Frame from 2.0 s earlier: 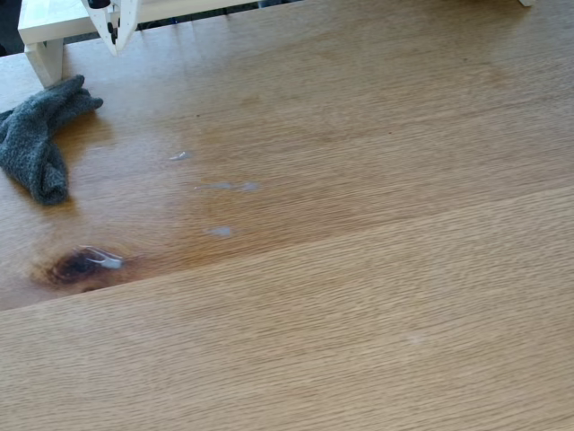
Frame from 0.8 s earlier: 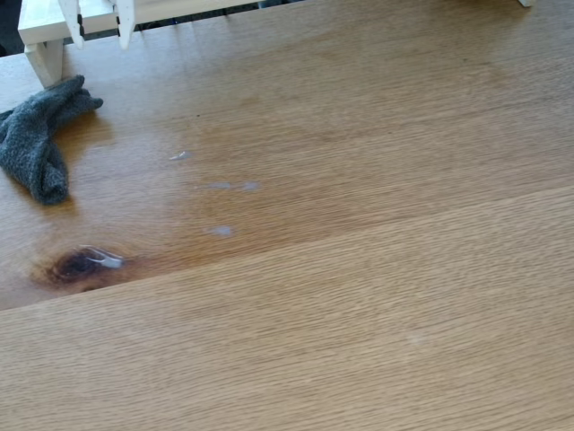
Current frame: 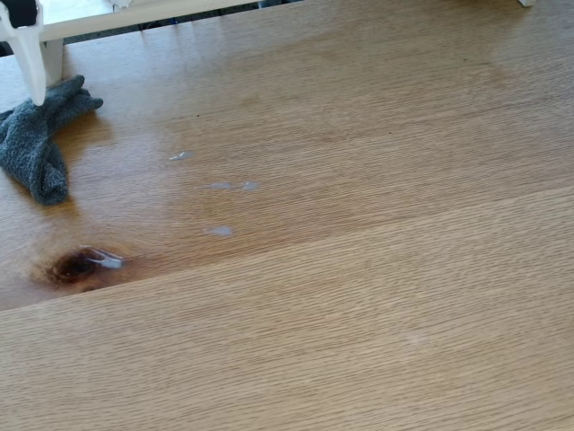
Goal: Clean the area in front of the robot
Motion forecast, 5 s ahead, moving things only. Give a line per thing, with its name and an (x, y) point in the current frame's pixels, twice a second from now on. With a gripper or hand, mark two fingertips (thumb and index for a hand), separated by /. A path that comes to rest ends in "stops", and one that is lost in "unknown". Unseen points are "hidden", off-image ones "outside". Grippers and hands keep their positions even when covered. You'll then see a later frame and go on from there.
dark grey cloth: (42, 137) (42, 137) (41, 135) (42, 137) (55, 129) (90, 108) (144, 119) (204, 138) (238, 153) (172, 153) (215, 154)
white robot gripper: (0, 94)/(39, 105) (7, 103)/(29, 112) (4, 110)/(24, 112) (8, 115)/(47, 129) (26, 111)/(62, 122) (64, 81)/(87, 82) (117, 100)/(135, 96) (174, 131)/(189, 122) (206, 155)/(220, 144) (139, 152)/(156, 144) (180, 151)/(196, 141)
human hand: outside outside outside outside (359, 0)/(357, 4) outside outside outside (572, 31)/(572, 66) outside outside

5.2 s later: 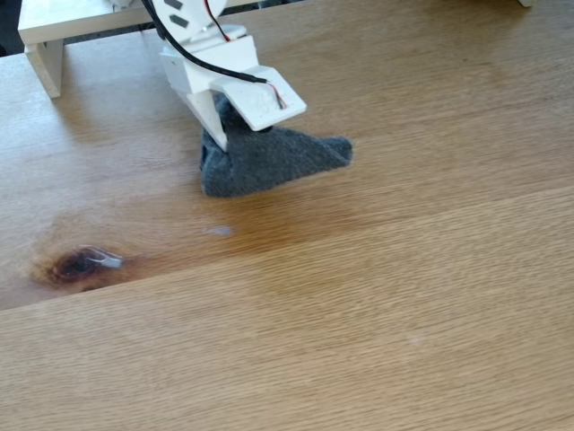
dark grey cloth: (262, 154) (267, 215) (199, 231) (166, 255) (145, 276) (109, 267) (67, 230) (140, 237) (135, 246) (55, 168) (30, 115)
white robot gripper: (226, 151)/(239, 139) (233, 217)/(246, 204) (161, 231)/(179, 220) (125, 247)/(144, 237) (101, 264)/(121, 253) (64, 260)/(85, 251) (25, 227)/(47, 220) (107, 233)/(124, 221) (98, 236)/(119, 228) (37, 148)/(46, 146) (17, 93)/(25, 93)
human hand: outside (572, 54)/(572, 97) outside outside (513, 41)/(529, 88) (411, 17)/(428, 56) (426, 4)/(441, 16) (549, 27)/(552, 60) outside outside outside

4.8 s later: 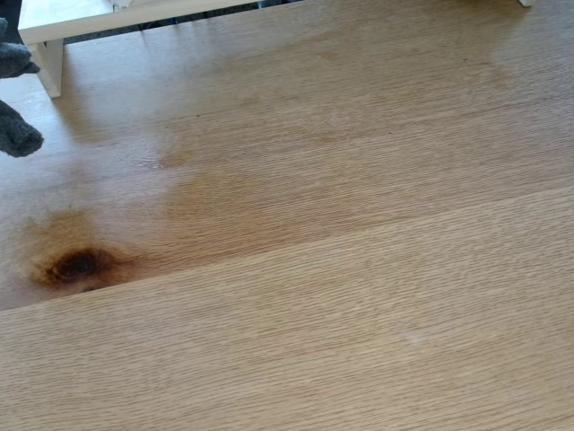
dark grey cloth: (2, 108) (74, 126) (70, 141) (101, 142) (162, 142) (182, 148) (56, 132) (52, 139) stops
white robot gripper: (0, 83)/(0, 84) (42, 108)/(63, 106) (40, 124)/(62, 121) (82, 130)/(102, 125) (149, 131)/(166, 122) (146, 131)/(164, 122) (27, 110)/(48, 109) (4, 119)/(49, 126) (61, 82)/(89, 85) (117, 44)/(128, 43) (143, 34)/(147, 33)
human hand: outside (413, 0)/(430, 0) (388, 0)/(405, 0) (473, 0)/(492, 0) (561, 0)/(572, 13) (507, 0)/(529, 3) (372, 0)/(390, 0) outside outside outside outside

